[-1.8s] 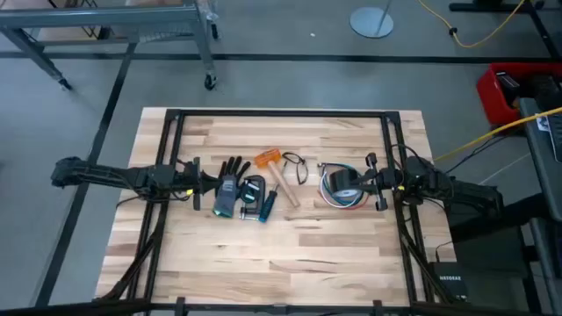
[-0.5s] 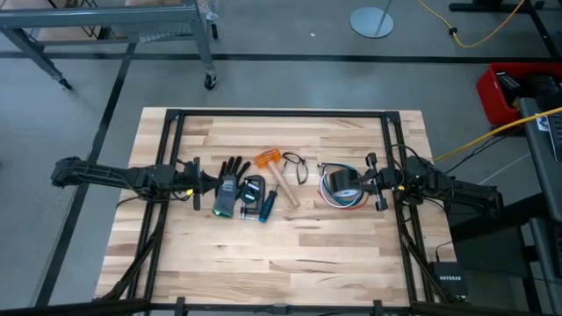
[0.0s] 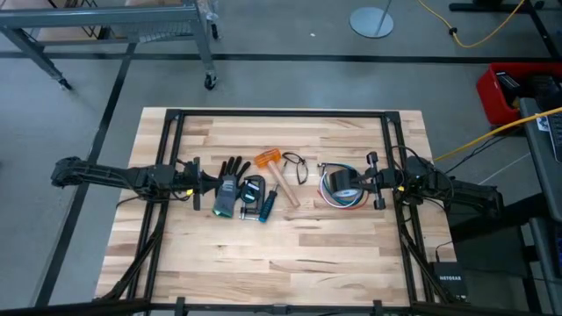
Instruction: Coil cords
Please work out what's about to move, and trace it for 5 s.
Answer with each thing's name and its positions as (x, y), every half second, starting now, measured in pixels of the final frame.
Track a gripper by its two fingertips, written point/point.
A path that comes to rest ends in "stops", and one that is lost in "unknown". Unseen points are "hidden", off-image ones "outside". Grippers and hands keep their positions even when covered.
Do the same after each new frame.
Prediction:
robot's right gripper: (348, 186)/(348, 183) (349, 187)/(348, 184) (352, 174)/(350, 170) (318, 174)/(316, 167) (277, 184)/(277, 178) (265, 185)/(267, 177) (259, 193)/(261, 186) (258, 191)/(260, 183) (255, 187)/(258, 179) (255, 189)/(258, 182) (256, 192)/(259, 185)

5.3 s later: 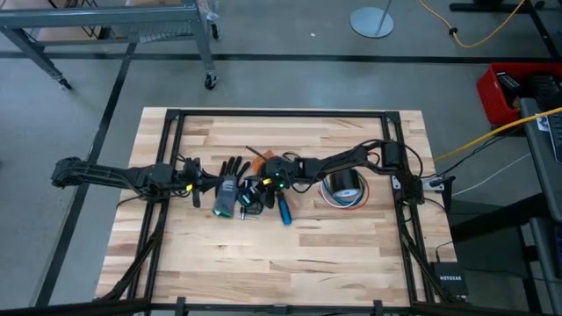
orange mallet with wooden handle: (276, 176) (267, 181) (267, 181) (266, 181) (265, 182) (266, 181) (266, 181) (262, 177) (259, 154) (270, 133) (281, 130)
teal and black tape measure: (249, 194) (243, 204) (244, 205) stops
robot's right gripper: (254, 200)/(257, 193) (253, 201)/(253, 201) (254, 199)/(254, 197) (250, 198)/(252, 192) (256, 178)/(259, 170) (270, 183)/(273, 176) (271, 188)/(274, 181) (270, 187)/(273, 181) (262, 158)/(265, 154) (272, 132)/(276, 127) (287, 141)/(290, 136)

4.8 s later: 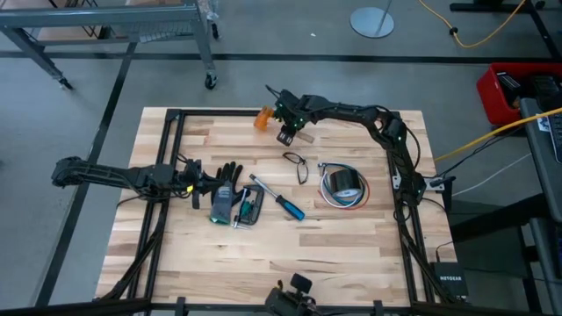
blue-handled screwdriver: (280, 200) (280, 200) (280, 200) (280, 200) (280, 200) (280, 200) (278, 201) (273, 208) (275, 208) (276, 207) (274, 187)
robot's right gripper: (284, 133)/(287, 128) (287, 144)/(290, 139) (282, 144)/(289, 133) (280, 141)/(288, 130) (275, 152)/(281, 140) (275, 187)/(280, 171) (277, 200)/(283, 186) (272, 209)/(279, 195) (270, 219)/(277, 206) (274, 207)/(276, 201) (271, 186)/(273, 180)

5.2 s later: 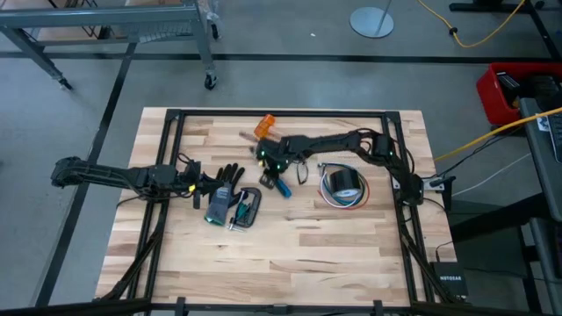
blue-handled screwdriver: (272, 175) (273, 164) (271, 163) (269, 165) stops
robot's left gripper: (224, 184)/(224, 185) (224, 184)/(224, 185) (224, 184)/(224, 185) (224, 184)/(224, 185) (224, 188)/(224, 188) (224, 200)/(224, 201) (229, 210)/(229, 211) (238, 213)/(240, 215) (241, 220)/(243, 221) (243, 219)/(245, 221) (240, 208)/(242, 209)
robot's right gripper: (269, 171)/(272, 167) (268, 165)/(271, 161) (264, 170)/(273, 158) (265, 167)/(273, 156) (259, 171)/(265, 161) (260, 192)/(264, 180) (266, 195)/(269, 183) (274, 206)/(275, 193) (280, 208)/(280, 195) (289, 212)/(287, 200) (294, 214)/(291, 202)

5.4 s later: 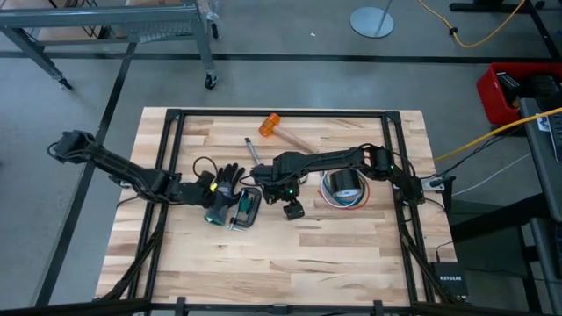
teal and black tape measure: (243, 205) (243, 206) (243, 205) (244, 202) (243, 201) (241, 203) (239, 206) (236, 209) (234, 212) stops
robot's left gripper: (231, 200)/(234, 201) (236, 206)/(240, 207) (237, 211)/(241, 213) (238, 212)/(240, 213) (241, 203)/(243, 204) (243, 199)/(243, 200) (236, 208)/(236, 209) (233, 212)/(233, 212) (233, 212)/(233, 212) (233, 204)/(233, 204) (230, 206)/(230, 206)
robot's right gripper: (291, 214)/(287, 201) (275, 213)/(272, 201) (272, 213)/(269, 200) (272, 213)/(269, 200) (272, 213)/(269, 200) (271, 211)/(268, 198) (260, 208)/(257, 196) (256, 213)/(248, 207) (240, 210)/(235, 200) (248, 216)/(241, 208) (249, 214)/(244, 205)

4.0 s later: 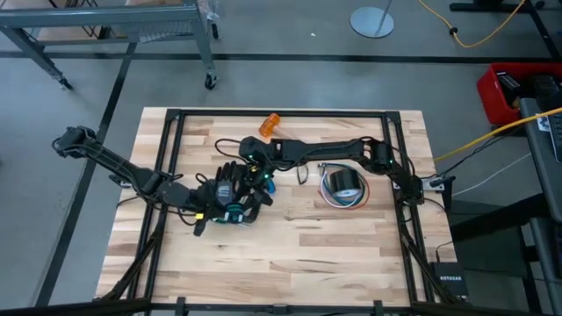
robot's right gripper: (240, 210)/(235, 200) (248, 216)/(241, 208) (249, 214)/(244, 205) (239, 206)/(236, 194) (239, 199)/(236, 187) (245, 200)/(242, 189) (241, 208)/(236, 198) (242, 210)/(237, 199) (244, 211)/(238, 201) (238, 208)/(233, 197) (237, 210)/(232, 198)

